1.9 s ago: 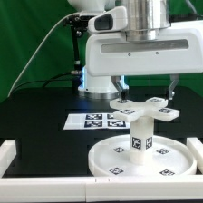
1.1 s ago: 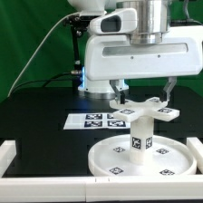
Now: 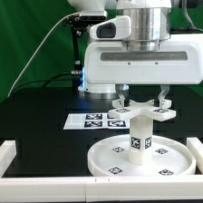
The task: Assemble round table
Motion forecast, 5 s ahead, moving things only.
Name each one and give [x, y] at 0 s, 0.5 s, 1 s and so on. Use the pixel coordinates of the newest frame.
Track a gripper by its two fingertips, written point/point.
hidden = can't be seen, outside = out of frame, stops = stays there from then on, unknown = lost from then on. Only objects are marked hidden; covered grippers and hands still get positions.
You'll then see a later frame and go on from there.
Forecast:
gripper: [130, 107]/[154, 107] [135, 105]/[152, 110] [139, 105]/[148, 111] [130, 99]/[157, 105] [127, 101]/[163, 103] [127, 104]/[162, 101] [126, 107]/[161, 104] [125, 111]/[160, 109] [130, 111]/[155, 111] [134, 109]/[152, 113] [137, 109]/[147, 114]

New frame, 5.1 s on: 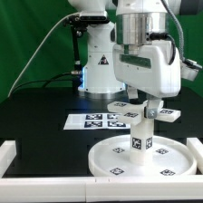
gripper: [135, 108]/[149, 115] [127, 96]/[158, 99] [124, 98]/[160, 99] [129, 101]/[163, 98] [127, 108]/[157, 104] [128, 111]/[159, 107] [132, 110]/[153, 108] [131, 109]/[155, 109] [132, 107]/[151, 110] [137, 106]/[148, 112] [145, 106]/[141, 112]

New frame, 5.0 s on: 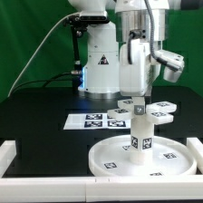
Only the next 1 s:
gripper: [145, 106]/[141, 112] [147, 106]/[139, 112] [152, 95]/[143, 102]

